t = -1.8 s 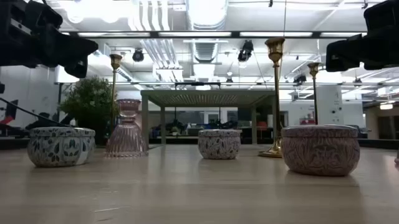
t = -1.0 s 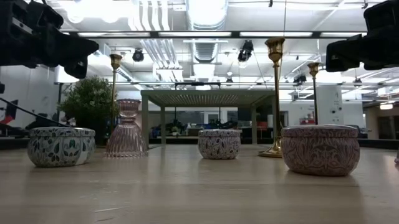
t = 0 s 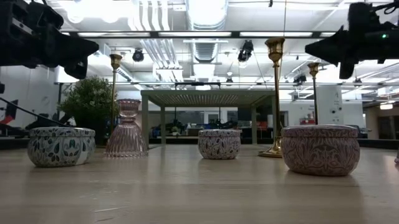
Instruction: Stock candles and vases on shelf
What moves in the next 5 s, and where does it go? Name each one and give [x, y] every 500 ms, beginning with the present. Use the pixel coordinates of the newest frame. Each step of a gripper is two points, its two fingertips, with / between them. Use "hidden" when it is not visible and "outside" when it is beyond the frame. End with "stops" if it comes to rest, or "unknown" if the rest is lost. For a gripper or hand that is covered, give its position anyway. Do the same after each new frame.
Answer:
brass candlestick: [315, 106] [315, 106] [315, 106] [315, 106] [315, 106] [315, 106] [311, 100] [306, 94] [301, 82] [285, 55] [265, 47]
robot's right gripper: [304, 50]/[305, 51] [306, 70]/[306, 71] [316, 82]/[322, 83] [319, 87]/[331, 87] [314, 88]/[326, 87] [310, 83]/[321, 82] [307, 83]/[313, 83] [308, 81]/[309, 81] [299, 57]/[299, 57] [282, 30]/[282, 30] [262, 25]/[262, 25]

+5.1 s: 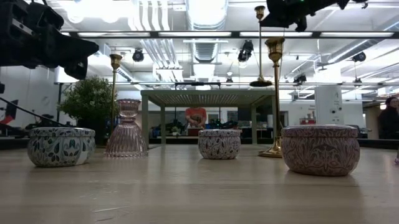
brass candlestick: [261, 47] [250, 54] [240, 61] [236, 64] stops
brass candlestick: [277, 98] [277, 98] [277, 98] [277, 98] [277, 98] [277, 98] [277, 98] [277, 98] [277, 98] [277, 98] [269, 83]
robot's right gripper: [259, 25]/[259, 25] [243, 36]/[243, 36] [239, 38]/[239, 39] [247, 42]/[247, 42] [253, 37]/[253, 37] [265, 28]/[264, 34] [292, 33]/[284, 44] [303, 49]/[291, 61] [288, 68]/[277, 79] [275, 70]/[265, 79] [270, 75]/[267, 77]

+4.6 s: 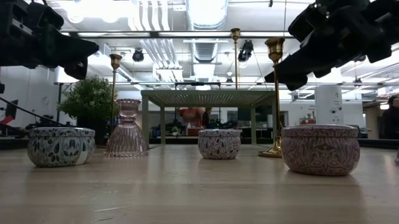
brass candlestick: [277, 98] [268, 79] [259, 60] [248, 37] [237, 21] [203, 27] [181, 26] stops
robot's left gripper: [98, 55]/[96, 53] [98, 55]/[96, 53] [98, 55]/[96, 53] [98, 55]/[96, 53] [101, 24]/[100, 22] [114, 45]/[112, 40] [138, 41]/[134, 27] [169, 35]/[168, 22] [188, 34]/[188, 22] [185, 32]/[185, 24] [185, 28]/[185, 27]
robot's right gripper: [274, 71]/[265, 80] [269, 75]/[268, 76] [257, 52]/[256, 52] [242, 17]/[242, 17] [231, 2]/[231, 2] [197, 4]/[197, 4] [178, 7]/[178, 7] stops

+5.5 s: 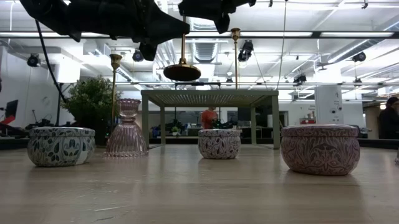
brass candlestick: [184, 28] [185, 29] [187, 32] [191, 37] [200, 47] [208, 55] [208, 64] [209, 70] stops
robot's left gripper: [185, 28]/[185, 27] [186, 26]/[187, 25] [190, 27]/[190, 26] [188, 33]/[189, 32] [196, 45]/[197, 44] [207, 52]/[208, 51] [205, 61]/[206, 61] [206, 67]/[207, 67] [208, 71]/[209, 70] [207, 73]/[209, 72] [202, 72]/[208, 71]
robot's right gripper: [180, 8]/[181, 12] [208, 11]/[208, 21] outside/[236, 11] outside/[260, 5] outside outside stops

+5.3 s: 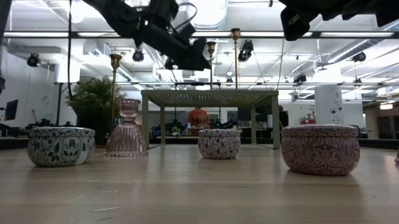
robot's left gripper: [199, 64]/[205, 62] [179, 35]/[183, 32] [149, 23]/[151, 19] [151, 13]/[152, 9] [133, 1]/[136, 2] [115, 18]/[117, 18] [101, 43]/[102, 42] [103, 70]/[104, 70] [111, 75]/[114, 75] [117, 73]/[122, 74] [119, 73]/[120, 73]

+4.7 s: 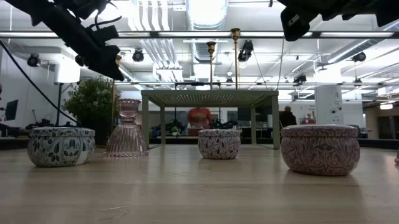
brass candlestick: [113, 102] [115, 95] [117, 87] [133, 66] [148, 45] [159, 42] [169, 52] [178, 61] [181, 64] stops
robot's left gripper: [117, 73]/[122, 74] [121, 71]/[122, 71] [126, 58]/[127, 58] [131, 32]/[132, 31] [146, 13]/[147, 12] [168, 20]/[169, 19] [178, 36]/[180, 35] [180, 42]/[181, 42] [182, 45]/[183, 44] [182, 46]/[183, 45] [181, 50]/[183, 49]

